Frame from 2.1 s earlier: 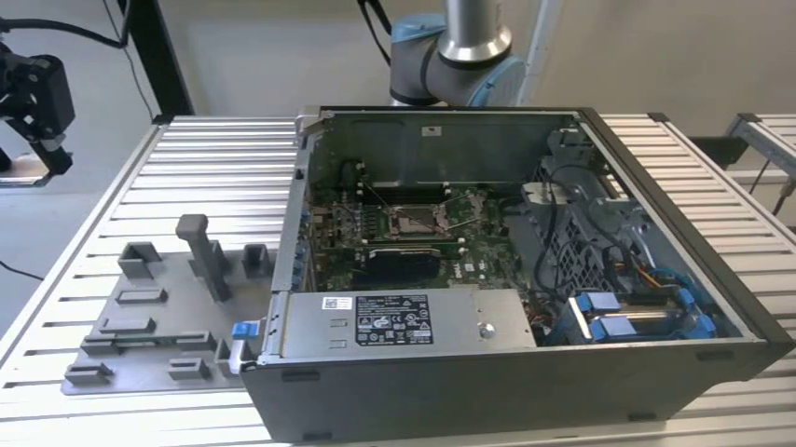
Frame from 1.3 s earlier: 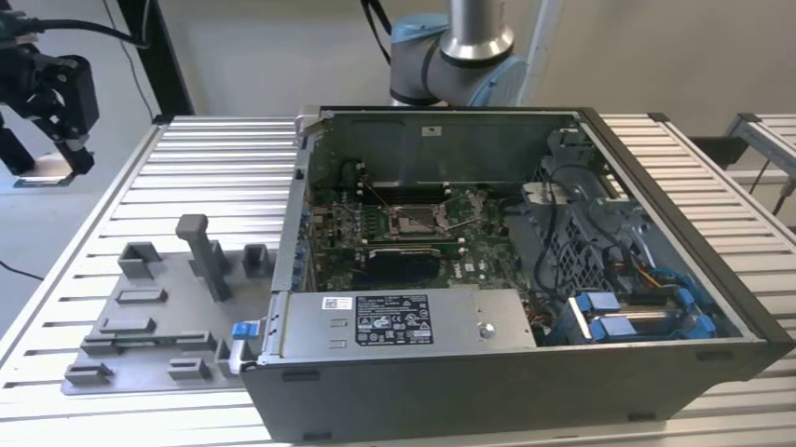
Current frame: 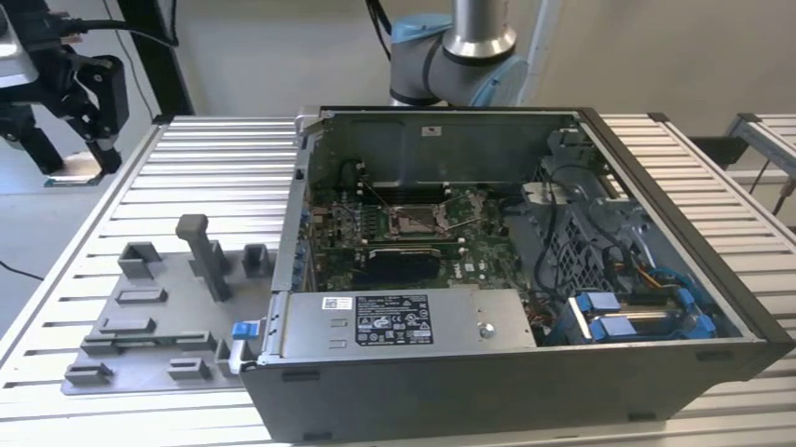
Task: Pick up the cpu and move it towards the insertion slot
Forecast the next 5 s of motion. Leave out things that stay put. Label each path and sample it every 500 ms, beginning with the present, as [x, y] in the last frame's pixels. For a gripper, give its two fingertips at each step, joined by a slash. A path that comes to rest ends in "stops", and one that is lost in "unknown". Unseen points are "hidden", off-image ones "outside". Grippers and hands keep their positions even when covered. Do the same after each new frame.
square CPU chip: [78, 169] [87, 169] [95, 168] [103, 168] [115, 168] [127, 168] [137, 167] [148, 166] [161, 166] [174, 166] [187, 165]
gripper: [89, 168]/[89, 168] [98, 168]/[98, 168] [106, 168]/[106, 168] [115, 168]/[115, 168] [127, 168]/[127, 168] [138, 168]/[138, 168] [149, 168]/[149, 168] [159, 168]/[159, 168] [170, 168]/[170, 168] [181, 168]/[181, 168] [194, 169]/[194, 169]

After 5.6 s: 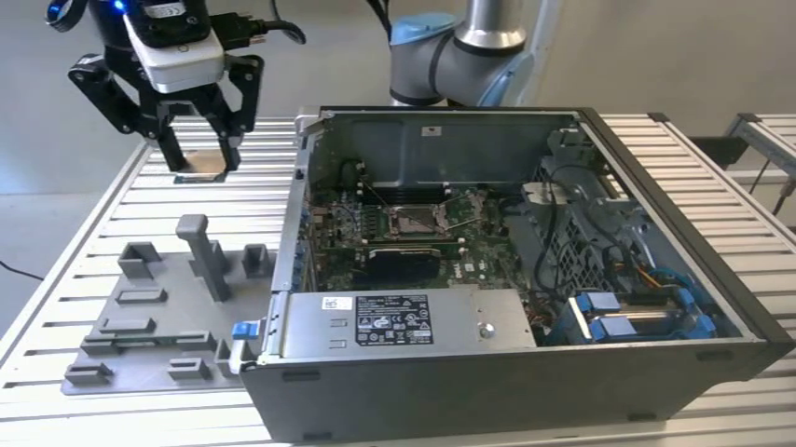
square CPU chip: [203, 165] [217, 165] [232, 165] [247, 164] [261, 164] [273, 164] [286, 163] [299, 163] [312, 163] [324, 163] [338, 162]
gripper: [215, 169]/[215, 169] [232, 169]/[232, 169] [247, 169]/[247, 169] [259, 169]/[259, 169] [271, 169]/[271, 169] [282, 169]/[282, 169] [294, 169]/[294, 169] [305, 170]/[305, 170] [317, 170]/[317, 170] [331, 170]/[331, 170] [345, 170]/[345, 170]

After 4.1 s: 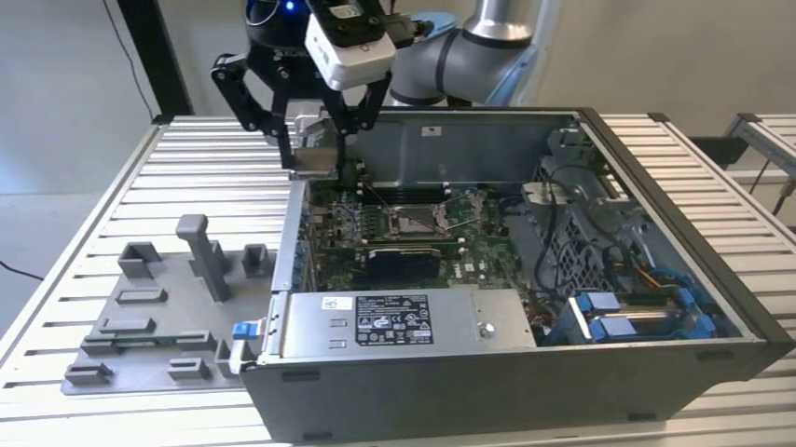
square CPU chip: [315, 163] [326, 163] [341, 162] [359, 161] [373, 161] [385, 161] [395, 161] [405, 160] [413, 160] [420, 160] [427, 160]
gripper: [320, 170]/[320, 170] [333, 170]/[333, 170] [347, 170]/[347, 170] [363, 170]/[363, 170] [377, 170]/[377, 170] [390, 170]/[390, 170] [401, 170]/[401, 170] [410, 170]/[410, 170] [416, 170]/[416, 170] [420, 170]/[420, 170] [430, 170]/[430, 170]

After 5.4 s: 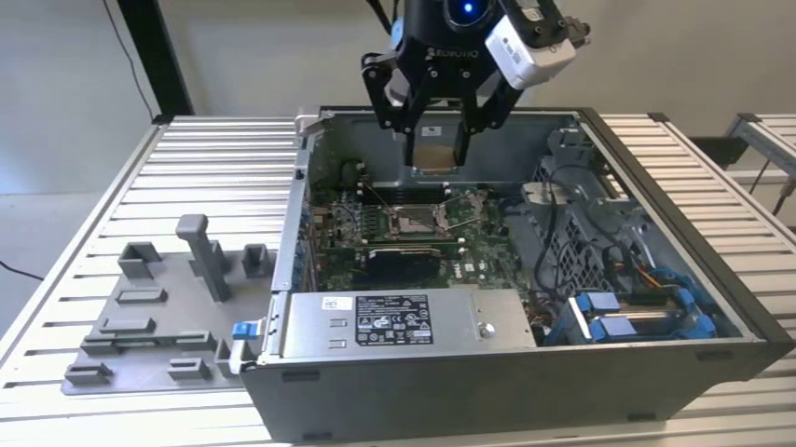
square CPU chip: [434, 160] [436, 160] [438, 160] [438, 160] [438, 160] [437, 157] [436, 153] [436, 150] [435, 146] [433, 140] [432, 136]
gripper: [434, 170]/[434, 170] [438, 171]/[438, 171] [439, 171]/[439, 171] [440, 171]/[440, 171] [440, 171]/[440, 171] [439, 169]/[439, 169] [438, 164]/[438, 164] [436, 159]/[436, 159] [435, 154]/[435, 154] [434, 149]/[434, 149] [433, 145]/[433, 145]

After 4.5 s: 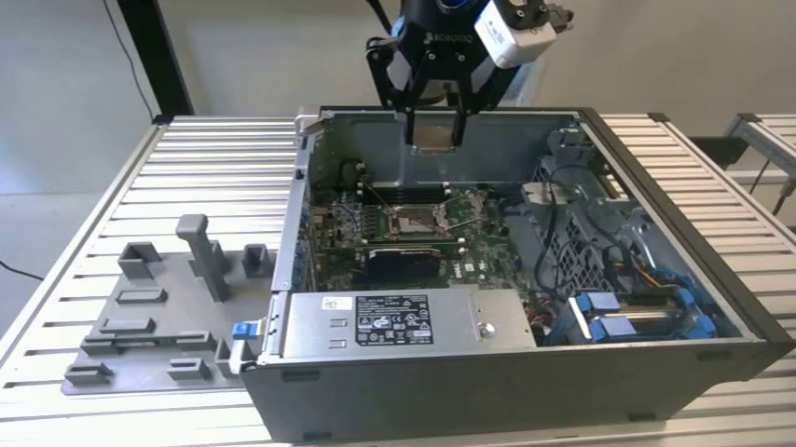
square CPU chip: [433, 140] [432, 136] [431, 133] [430, 130] [430, 127] [430, 124] [431, 120] [431, 117] [432, 113] stops
gripper: [434, 149]/[434, 149] [433, 145]/[433, 145] [432, 142]/[432, 142] [431, 139]/[431, 139] [430, 135]/[430, 135] [429, 130]/[429, 130] [433, 129]/[433, 129] [433, 123]/[433, 123] [432, 117]/[432, 117] stops

